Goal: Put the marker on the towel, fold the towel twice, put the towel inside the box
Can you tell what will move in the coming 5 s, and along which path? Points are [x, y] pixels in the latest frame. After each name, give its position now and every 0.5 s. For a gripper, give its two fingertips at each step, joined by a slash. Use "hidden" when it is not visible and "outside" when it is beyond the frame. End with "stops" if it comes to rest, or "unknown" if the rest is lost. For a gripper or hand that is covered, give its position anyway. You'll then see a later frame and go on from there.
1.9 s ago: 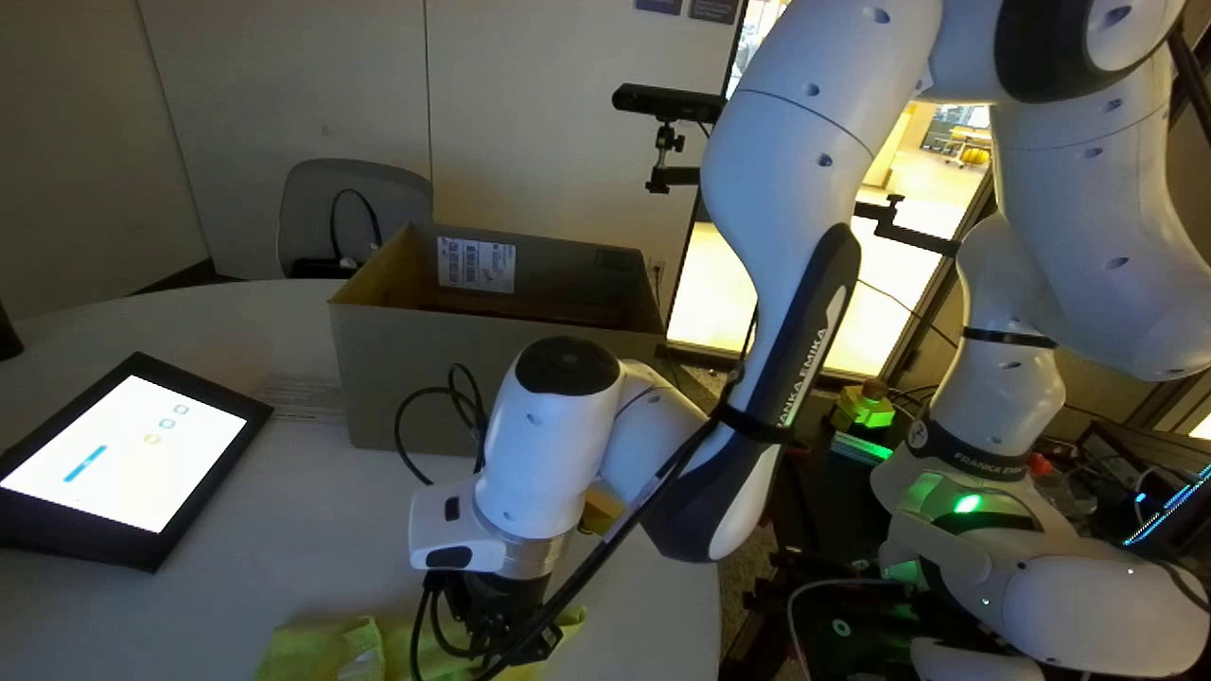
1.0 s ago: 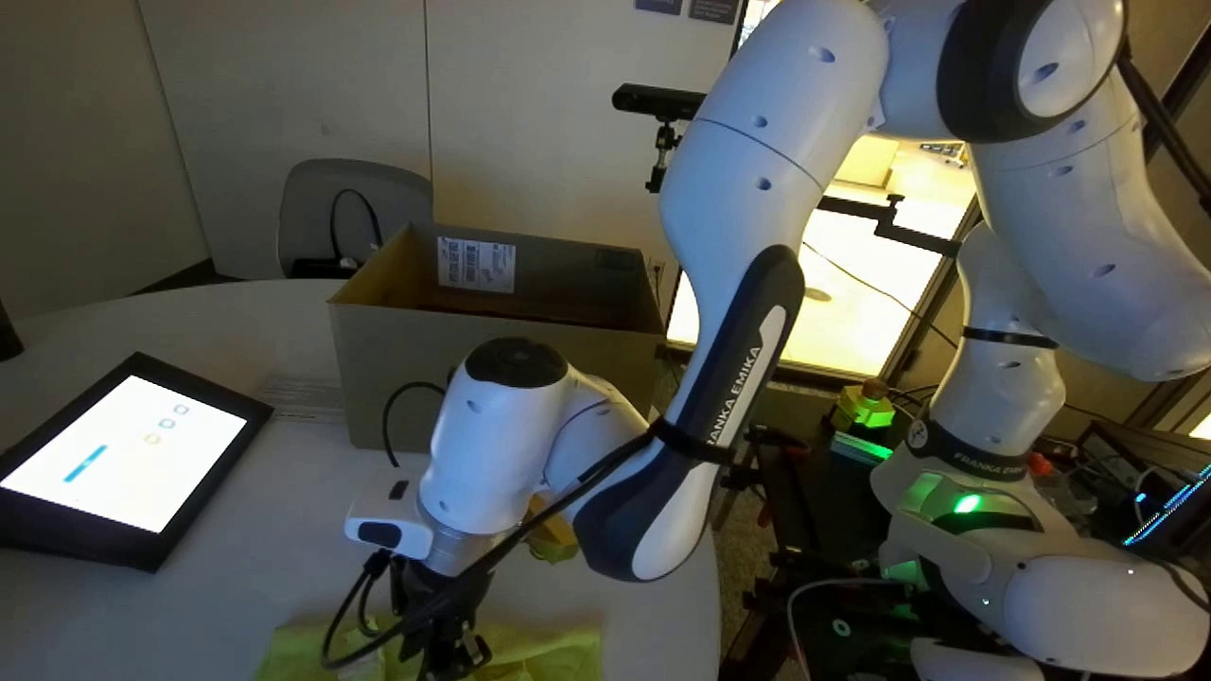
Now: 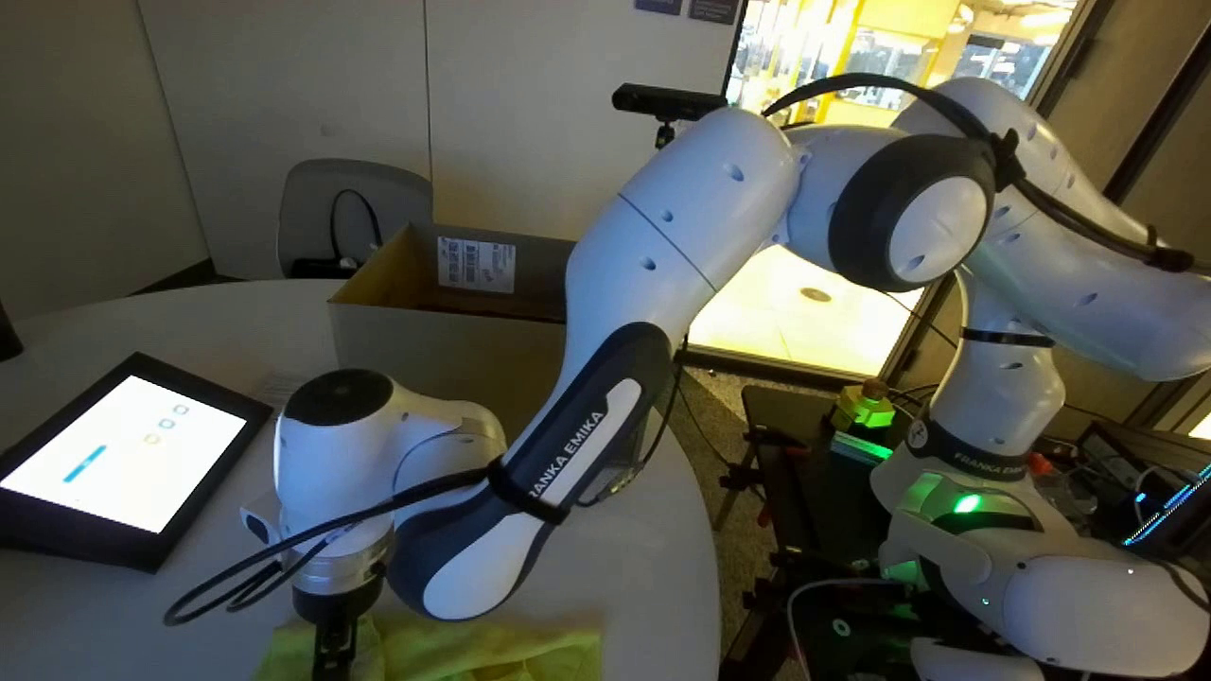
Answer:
yellow towel: [424, 672] [424, 670] [438, 658] [453, 646] [440, 628] [425, 610] [420, 598] [474, 632] [515, 658] [519, 660] [526, 656]
gripper: [343, 616]/outside [350, 611]/outside [358, 621]/[353, 650] [394, 603]/[394, 610] [407, 562]/[408, 566] [374, 527]/[374, 530] [389, 525]/[391, 526] [502, 597]/[508, 599] [570, 671]/[579, 676] [566, 663]/outside [531, 609]/[568, 656]

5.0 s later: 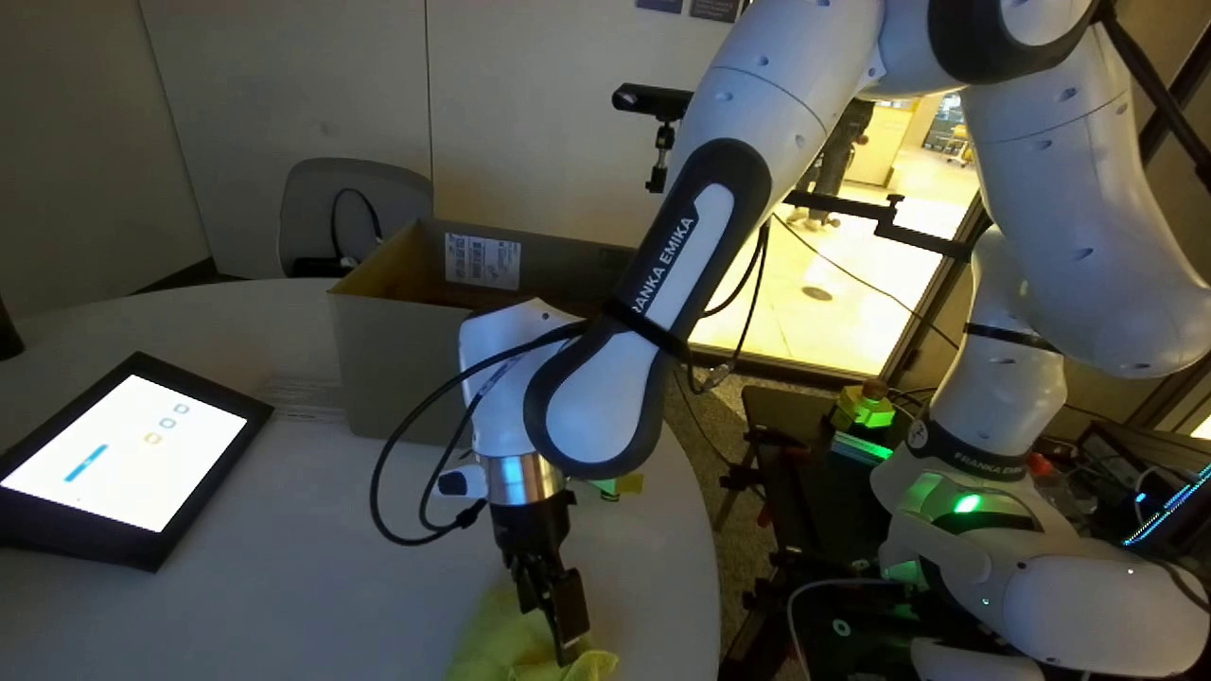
yellow towel: [526, 656] [526, 656] [526, 656] [526, 656] [526, 656] [525, 656] [523, 652] [504, 618] [453, 521] [429, 386] [472, 319]
gripper: [531, 609]/[568, 656] [527, 603]/[552, 668] [566, 641]/outside [555, 642]/outside [547, 642]/outside [530, 660]/outside [527, 673]/outside [518, 618]/[519, 630] [467, 513]/[466, 524] [439, 349]/[435, 355] [480, 209]/[473, 212]

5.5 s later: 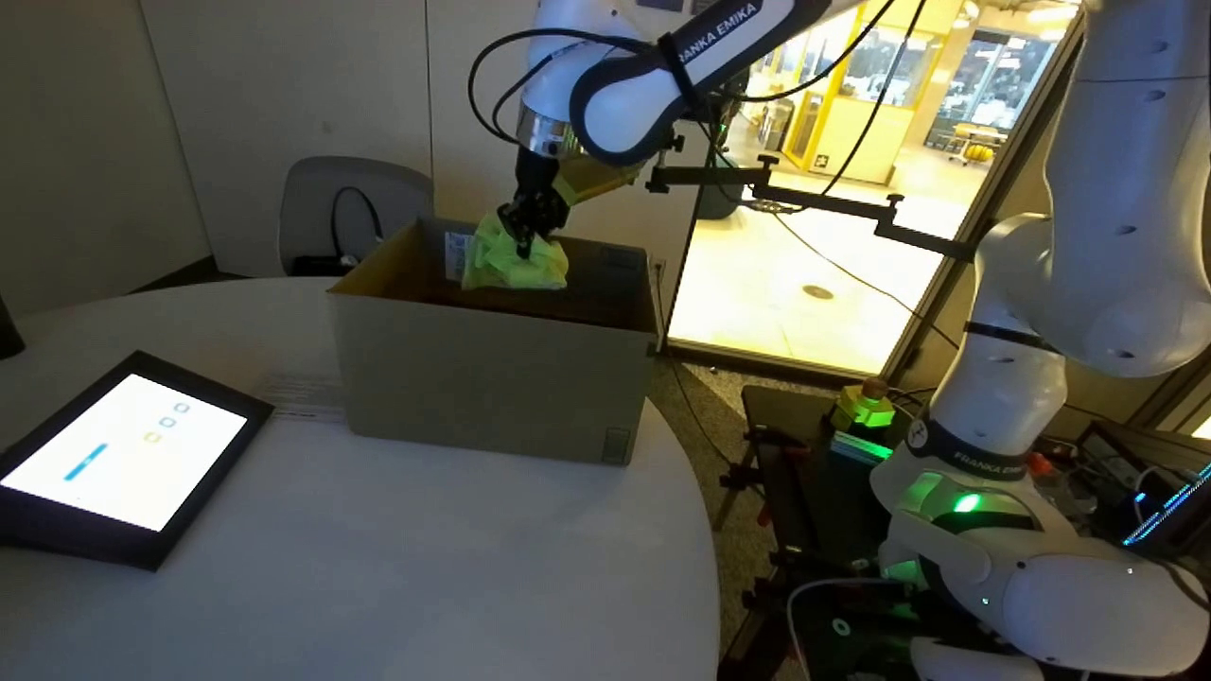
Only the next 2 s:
gripper: [531, 253]/[525, 256] [552, 305]/[547, 308] [563, 311]/[546, 321] [559, 278]/[526, 296] [540, 219]/[505, 234]

